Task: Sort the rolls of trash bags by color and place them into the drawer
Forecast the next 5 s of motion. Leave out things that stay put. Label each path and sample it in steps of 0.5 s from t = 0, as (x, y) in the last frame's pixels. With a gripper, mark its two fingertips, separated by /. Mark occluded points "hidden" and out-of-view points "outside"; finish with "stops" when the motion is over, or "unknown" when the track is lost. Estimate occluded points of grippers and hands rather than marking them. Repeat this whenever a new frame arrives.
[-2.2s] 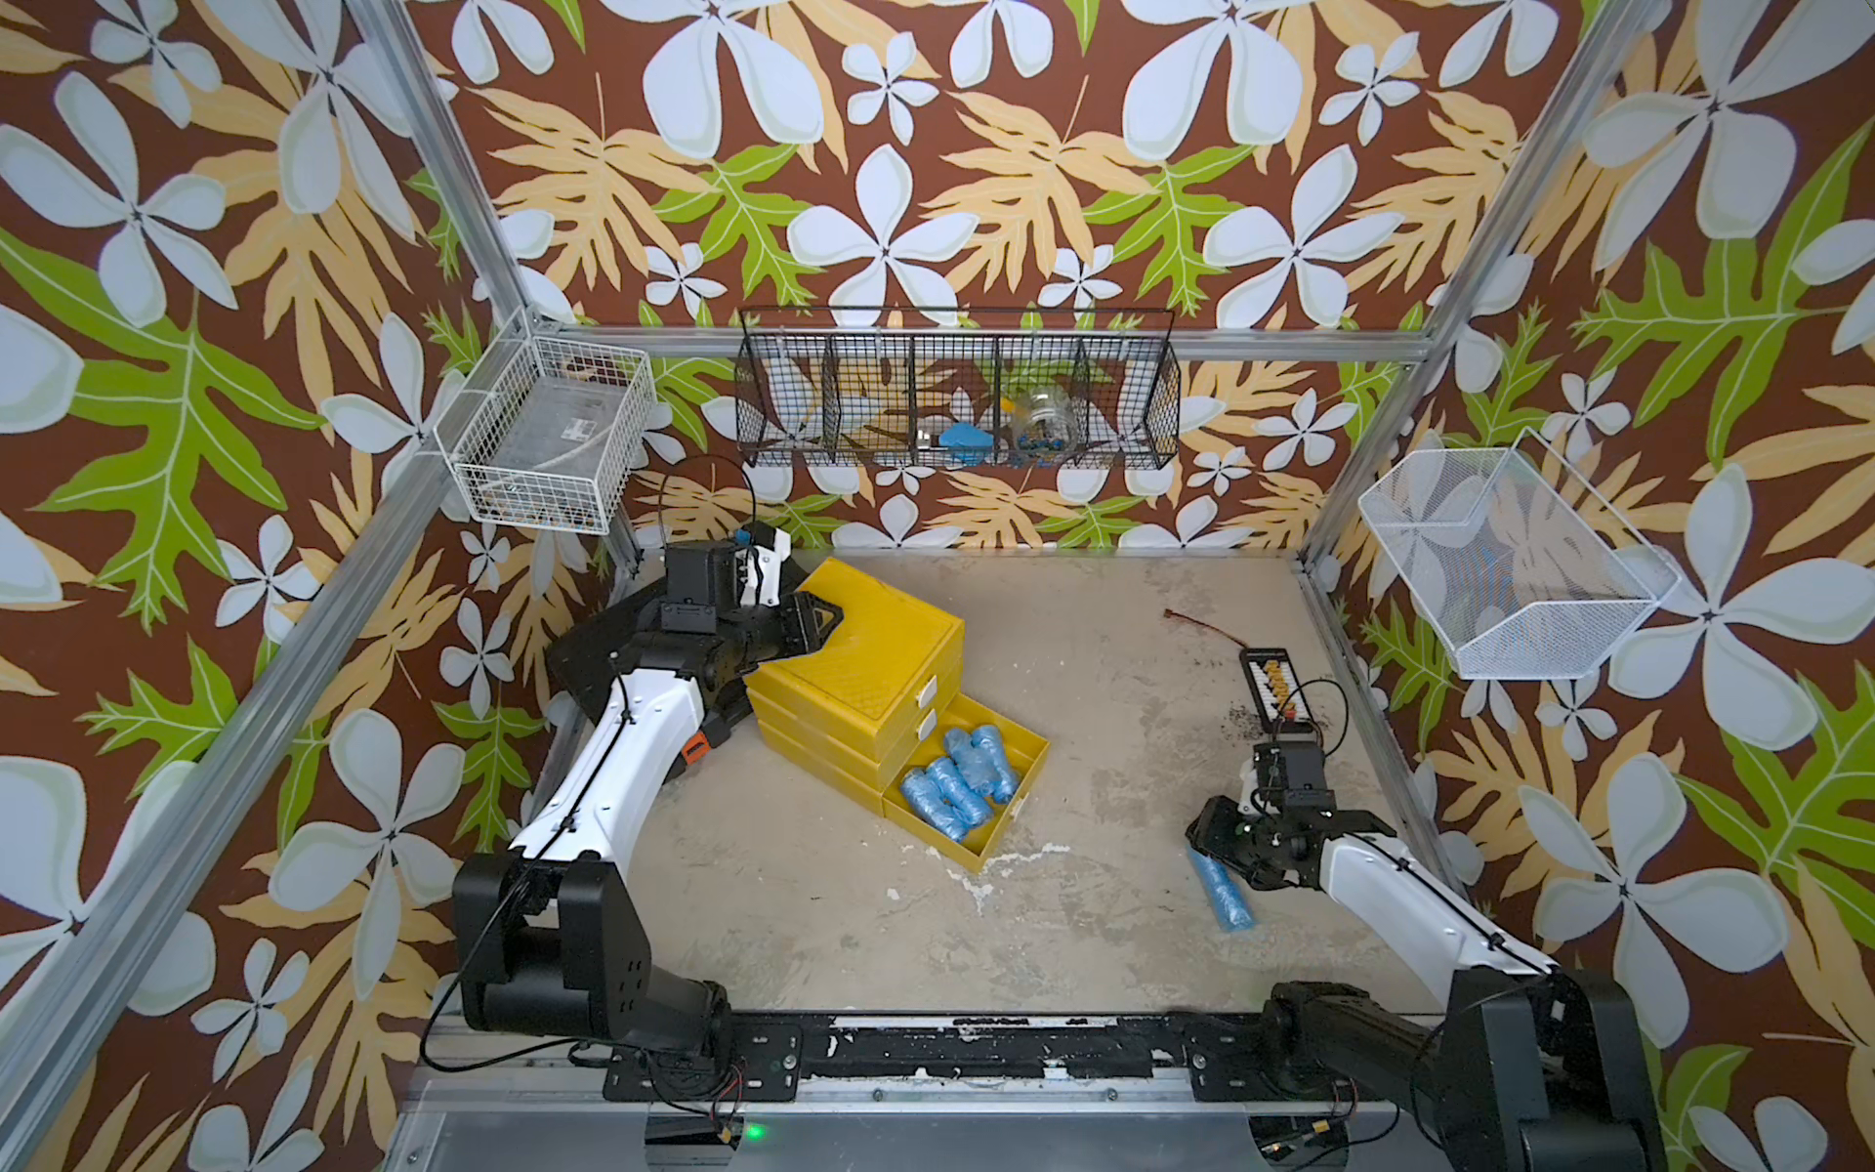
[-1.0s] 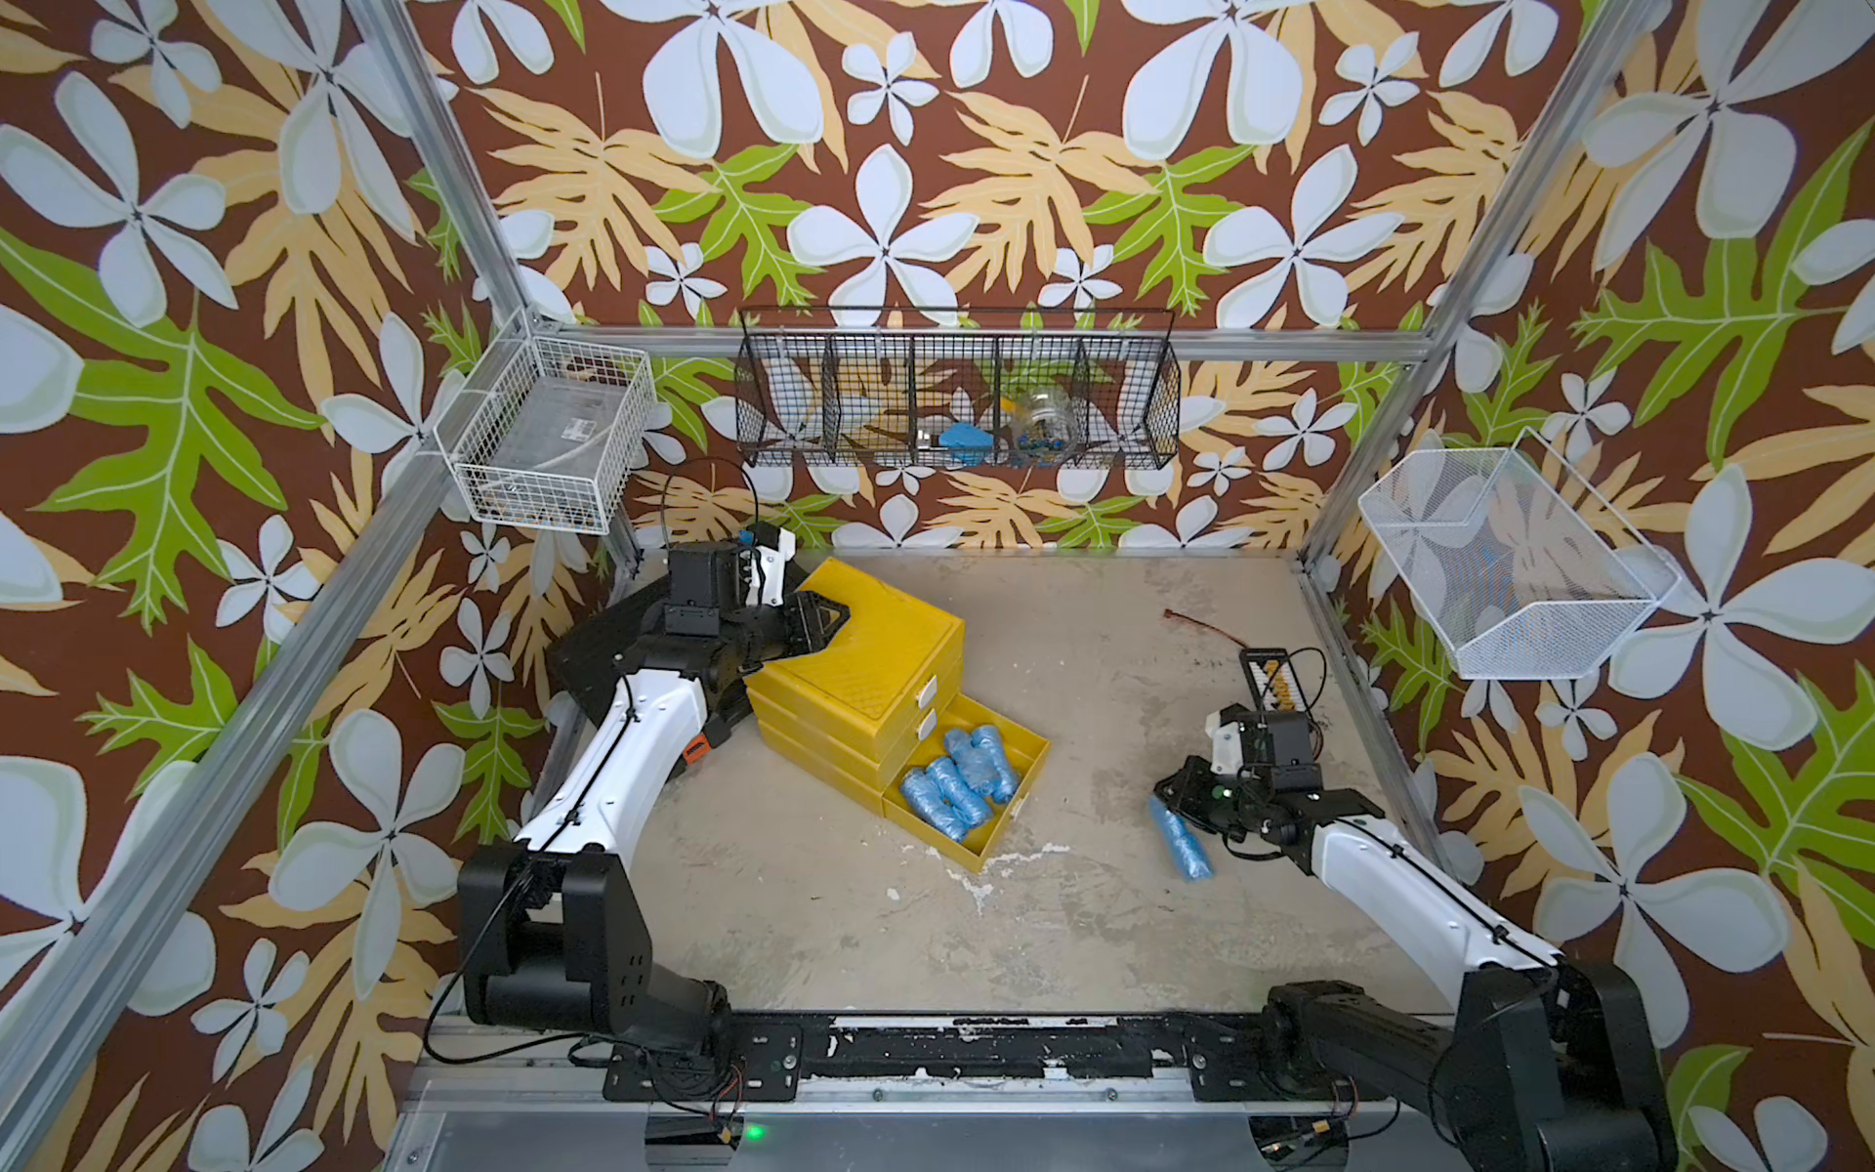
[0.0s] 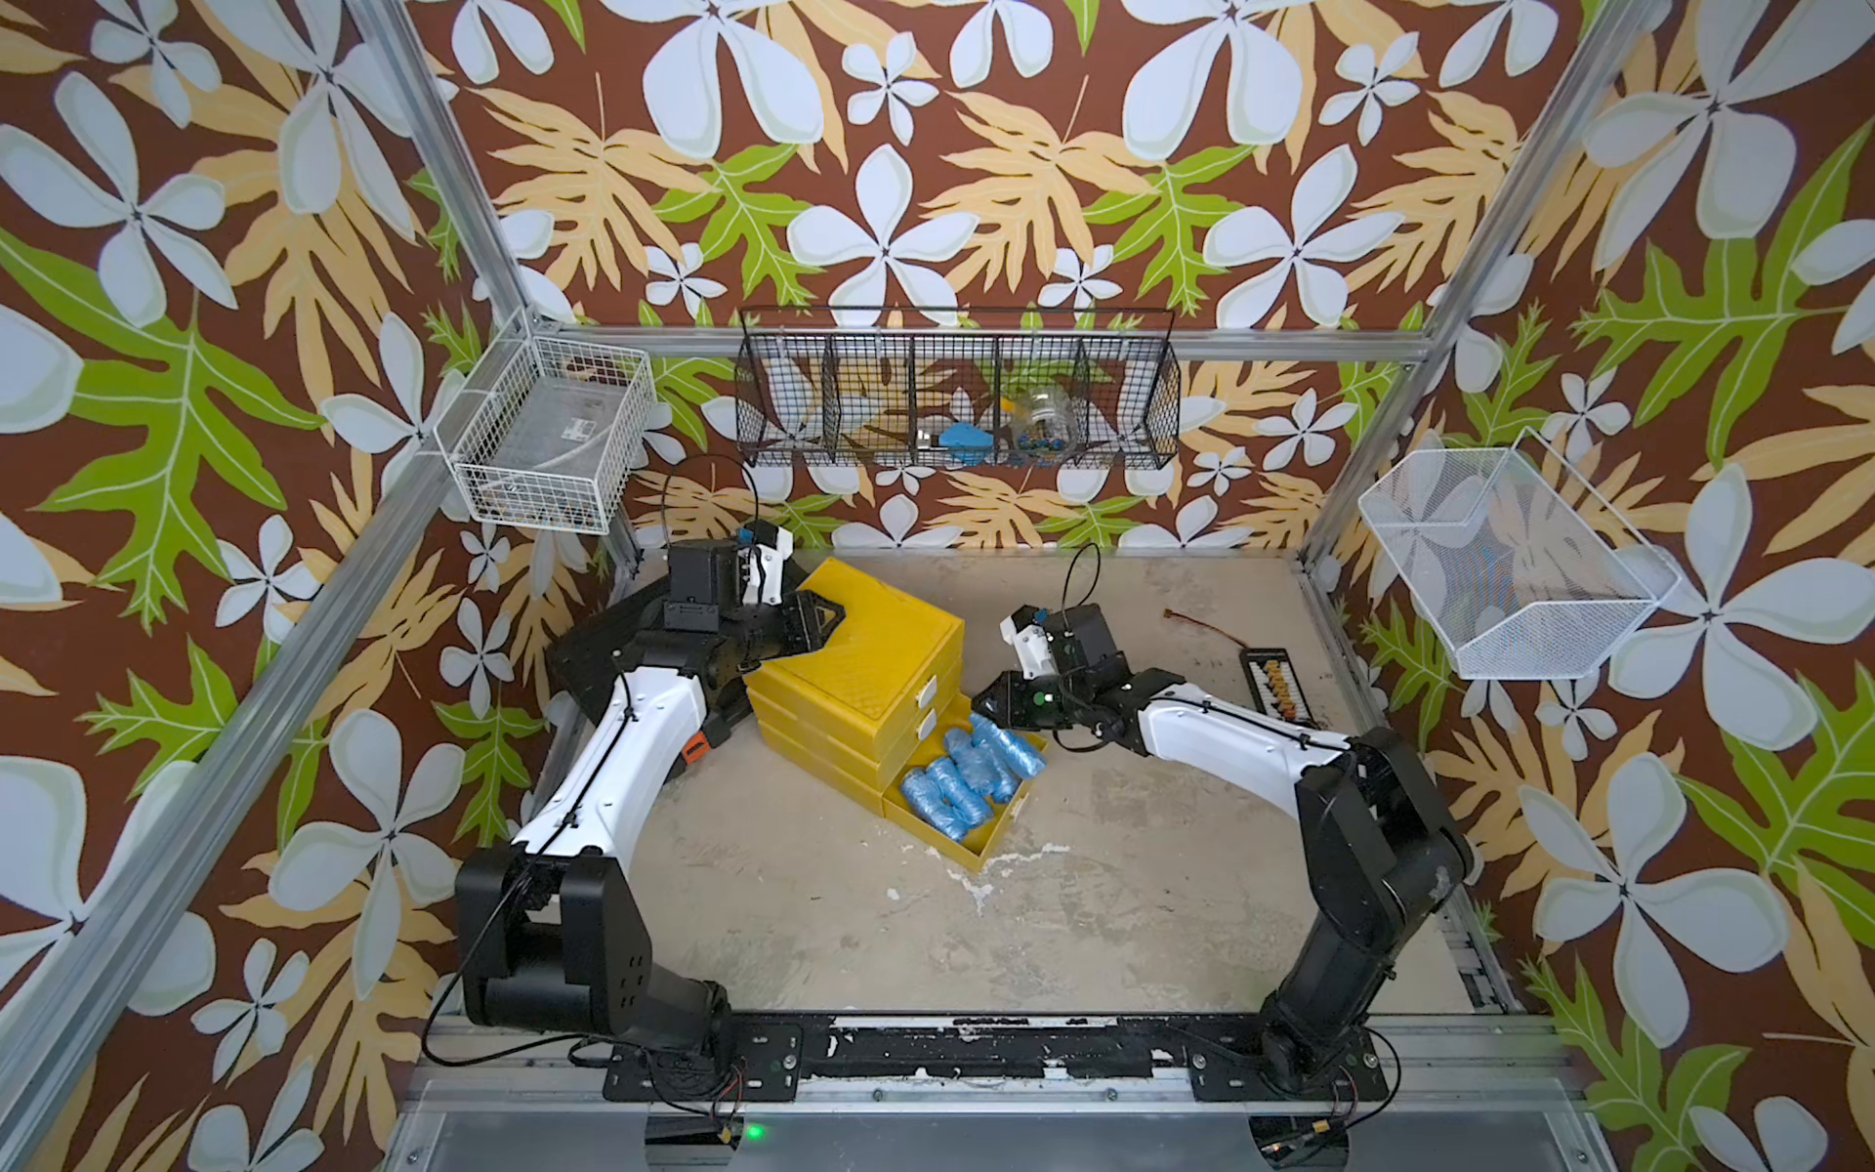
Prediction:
robot's right gripper: (972, 705)/(978, 706) (954, 730)/(960, 732) (956, 697)/(975, 702) (948, 708)/(972, 713) (937, 699)/(991, 707) (957, 719)/(976, 720) (945, 732)/(965, 736) (967, 730)/(992, 735) (967, 710)/(979, 711) (961, 752)/(967, 753) (959, 711)/(969, 711)

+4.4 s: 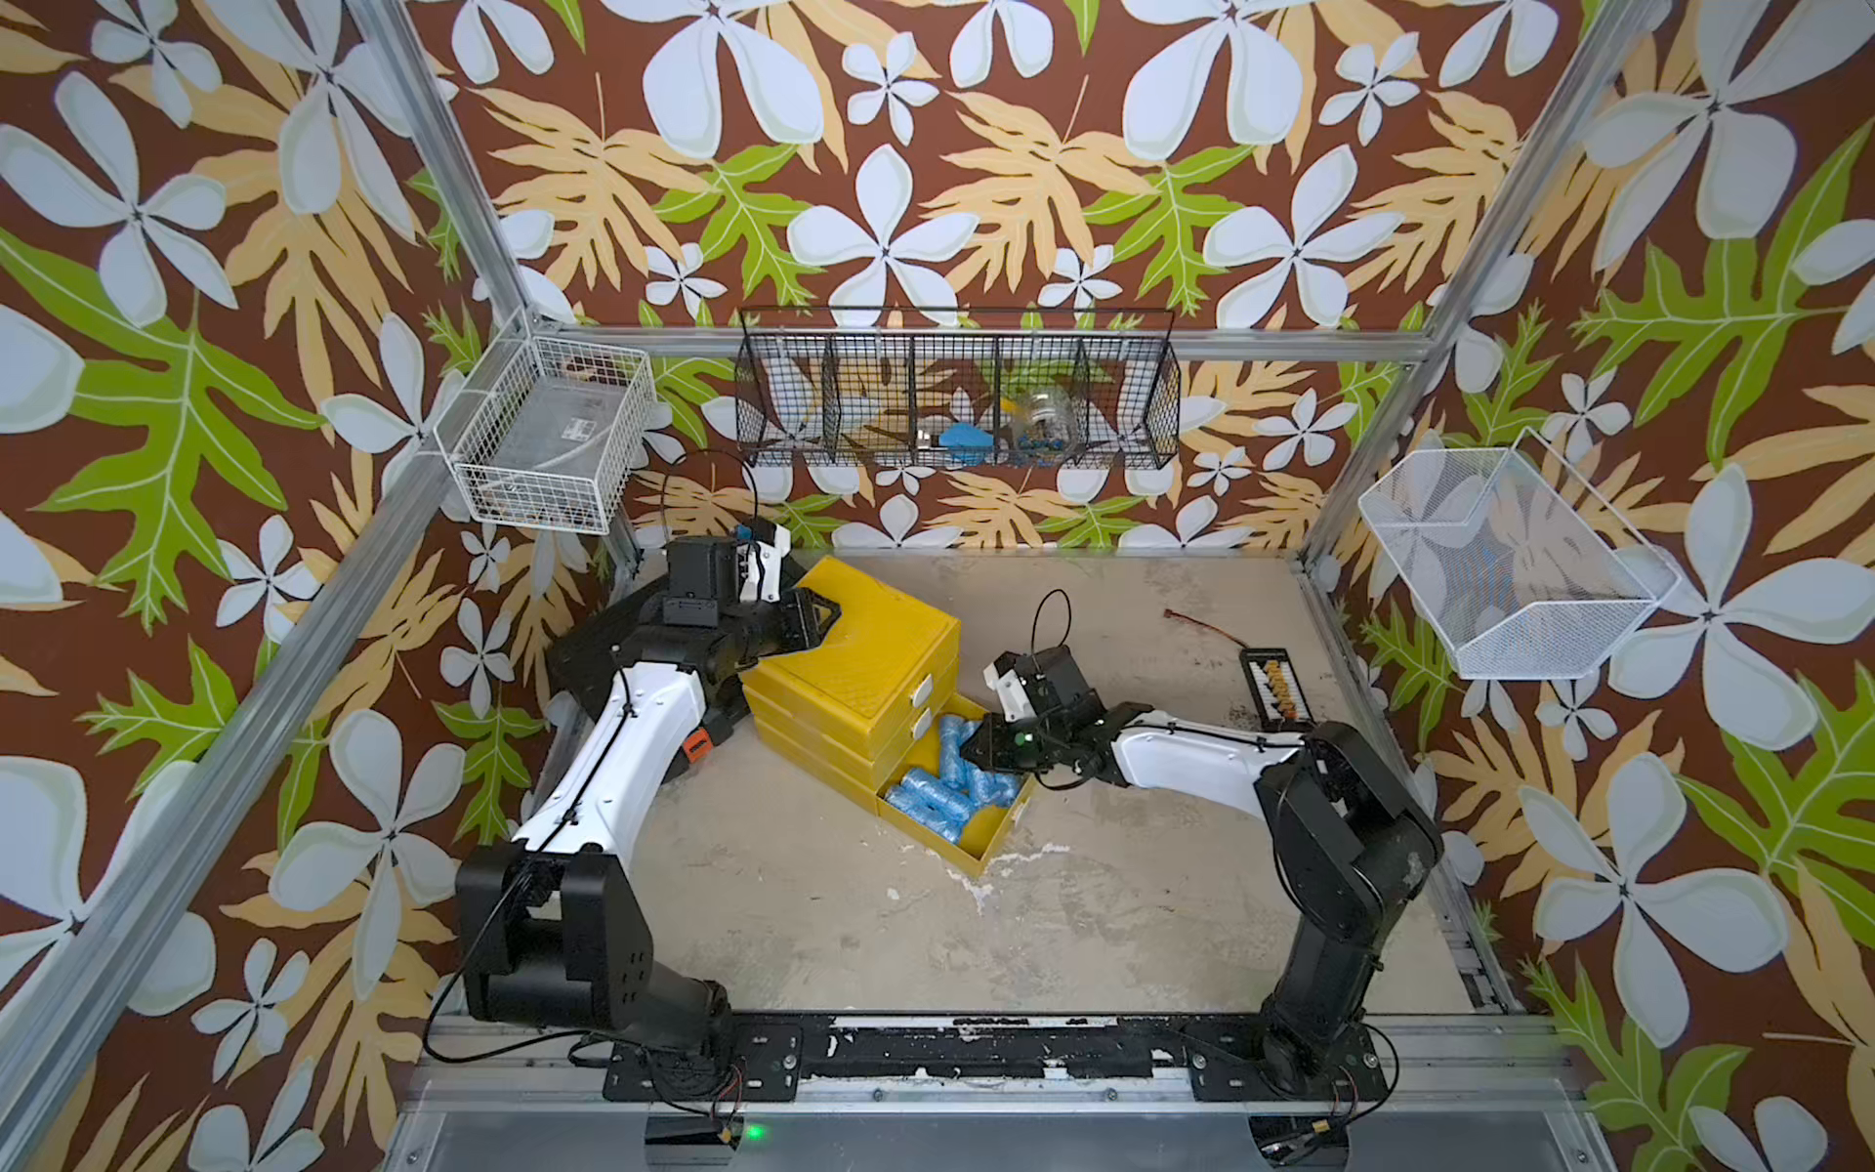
yellow drawer: (949, 785) (954, 782) (958, 779) (953, 776) (922, 761) (875, 741) (841, 727) stops
robot's left gripper: (820, 613)/(839, 609) (820, 613)/(839, 610) (820, 613)/(839, 610) (820, 615)/(838, 612) (820, 615)/(838, 612) (820, 616)/(838, 612) (819, 616)/(837, 612) (786, 593)/(810, 589) (699, 662)/(773, 649) (667, 711)/(741, 689) (684, 737)/(755, 719)
robot's right gripper: (962, 751)/(968, 752) (958, 725)/(967, 727) (1025, 776)/(1033, 775) (1040, 820)/(1047, 819) (994, 794)/(1001, 794) (947, 769)/(953, 770) (918, 752)/(924, 755) (971, 723)/(987, 727) (1073, 649)/(1146, 642) (1109, 617)/(1183, 612) (1194, 722)/(1270, 728)

